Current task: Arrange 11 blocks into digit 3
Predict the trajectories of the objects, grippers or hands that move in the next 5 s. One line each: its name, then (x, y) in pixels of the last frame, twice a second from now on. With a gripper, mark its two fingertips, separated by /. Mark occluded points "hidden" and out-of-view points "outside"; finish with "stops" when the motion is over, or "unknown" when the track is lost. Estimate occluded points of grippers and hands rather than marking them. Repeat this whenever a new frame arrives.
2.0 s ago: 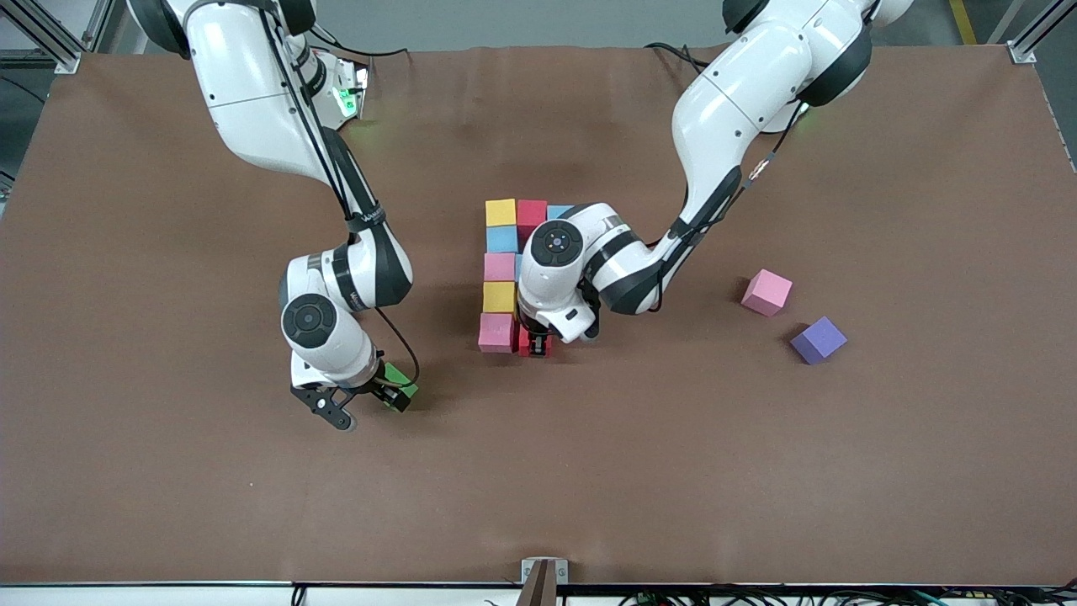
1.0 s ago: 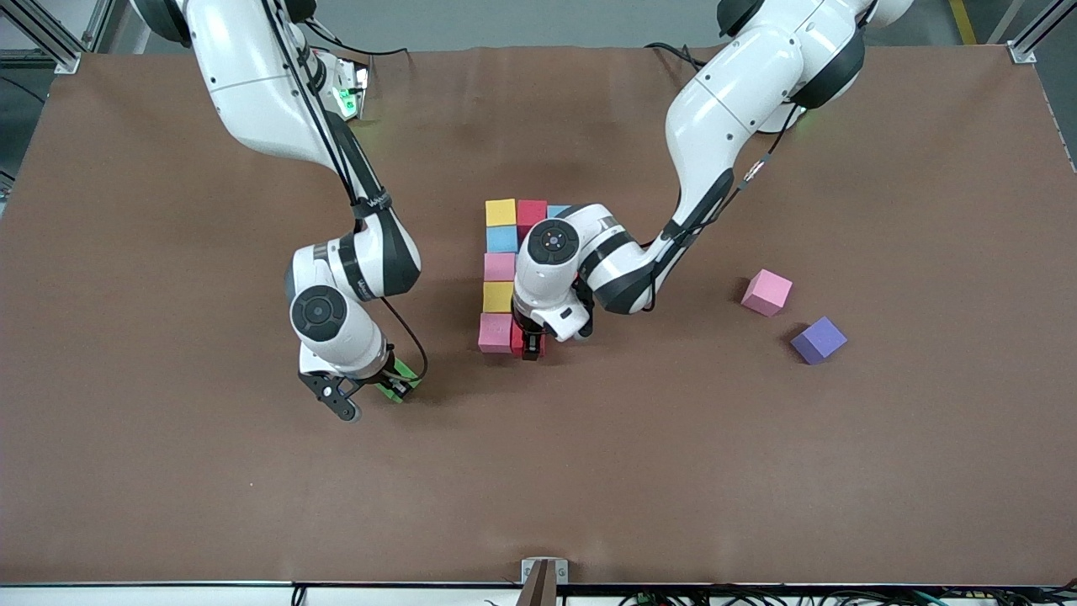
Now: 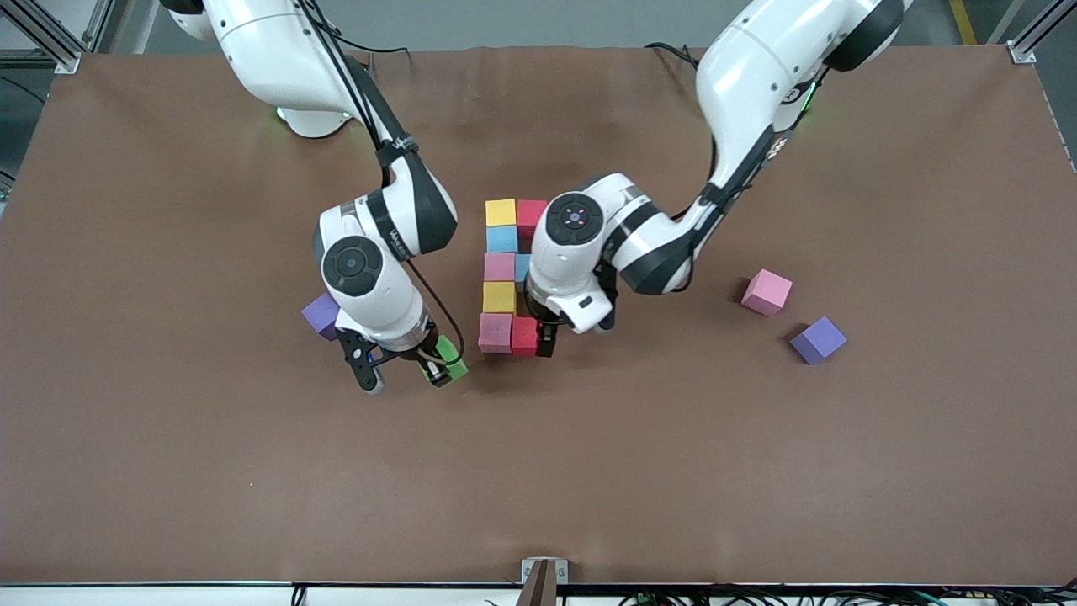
green block: (444, 360) (474, 354) (520, 350) (539, 347) (560, 341) (568, 337) (570, 332) (566, 335) stops
robot's left gripper: (542, 349)/(546, 304) (641, 352)/(663, 310) (732, 339)/(775, 313) (807, 330)/(862, 323) (901, 274)/(964, 273) (947, 242)/(1020, 240) (955, 232)/(1030, 231) stops
robot's right gripper: (431, 352)/(443, 376) (462, 344)/(470, 370) (512, 341)/(516, 368) (533, 335)/(534, 363) (556, 325)/(554, 352) (565, 322)/(564, 348) (568, 317)/(567, 342) (563, 322)/(562, 347) stops

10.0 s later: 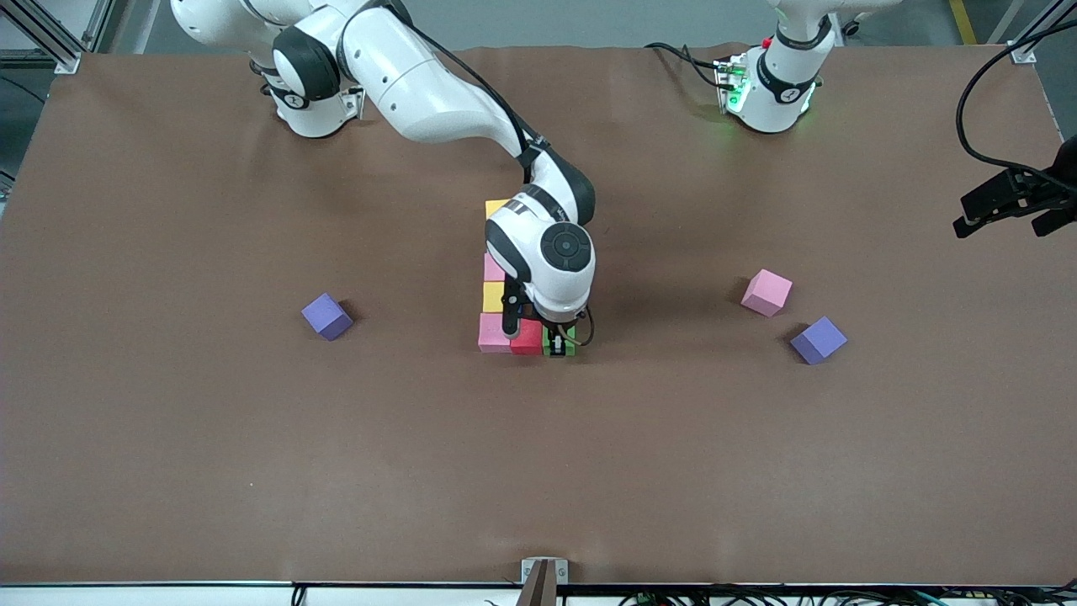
robot's right gripper: (556, 323)/(555, 348) (555, 316)/(555, 354) (555, 313)/(554, 355) (554, 311)/(554, 353) (557, 306)/(557, 349) (515, 320)/(521, 369) (435, 325)/(457, 371) (318, 298)/(359, 335) (198, 293)/(256, 310) (101, 299)/(166, 304) (65, 302)/(133, 308)

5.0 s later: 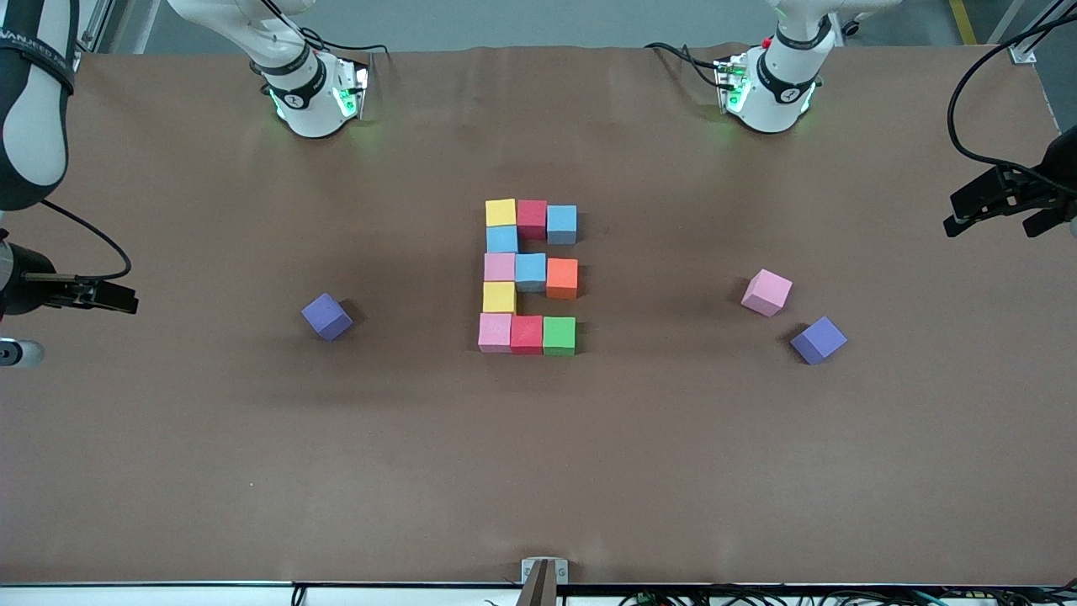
robot's right gripper: (64, 301)/(132, 306) (57, 291)/(126, 297) (72, 283)/(137, 295) (53, 282)/(120, 287) (48, 279)/(117, 282) (24, 241)/(96, 241) (43, 193)/(114, 191) (48, 189)/(118, 187) (43, 193)/(114, 192) (40, 194)/(111, 192) (29, 176)/(103, 174)

